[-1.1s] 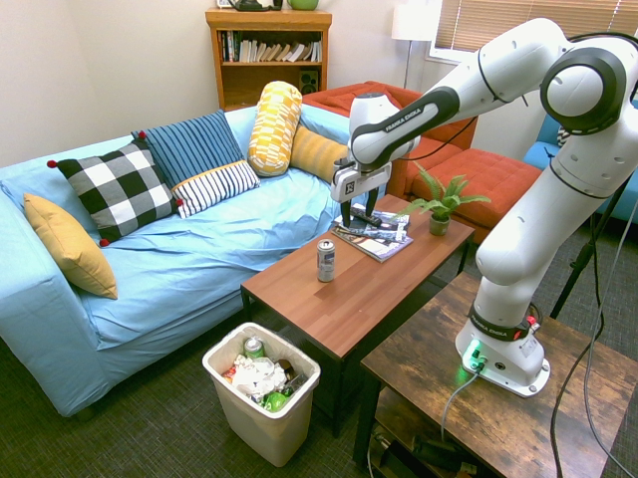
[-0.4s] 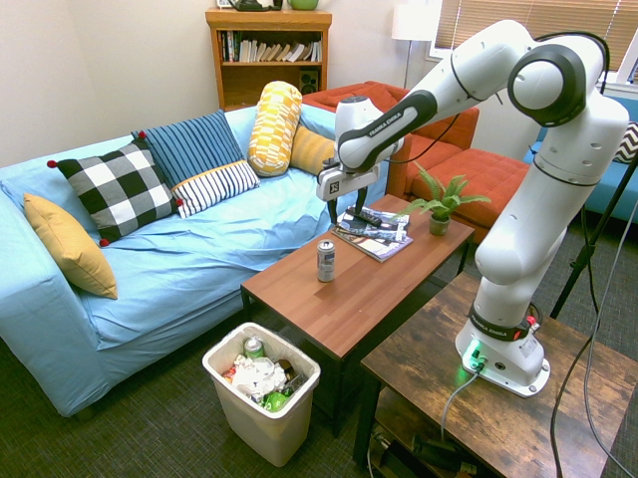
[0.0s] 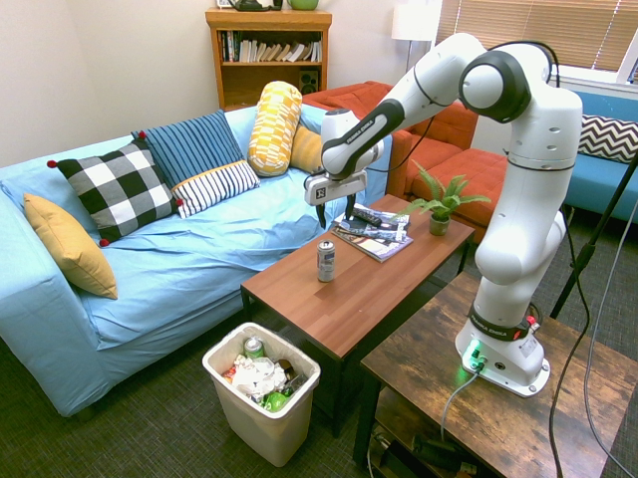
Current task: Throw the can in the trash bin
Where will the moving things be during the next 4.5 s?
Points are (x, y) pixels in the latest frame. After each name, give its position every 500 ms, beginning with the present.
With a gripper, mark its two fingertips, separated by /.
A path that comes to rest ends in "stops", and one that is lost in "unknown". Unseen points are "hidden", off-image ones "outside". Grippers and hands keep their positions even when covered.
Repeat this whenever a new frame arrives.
silver soda can: (326, 261) (326, 261) (326, 261) (326, 261) (326, 261) (326, 261) (316, 250) (263, 250) (246, 274) (240, 304)
robot gripper: (323, 228)/(348, 218) (316, 237)/(339, 228) (312, 248)/(336, 239) (314, 254)/(337, 246) (314, 263)/(337, 253) (317, 262)/(334, 254) (309, 251)/(323, 243) (257, 252)/(271, 244) (240, 278)/(254, 267) (234, 309)/(247, 297)

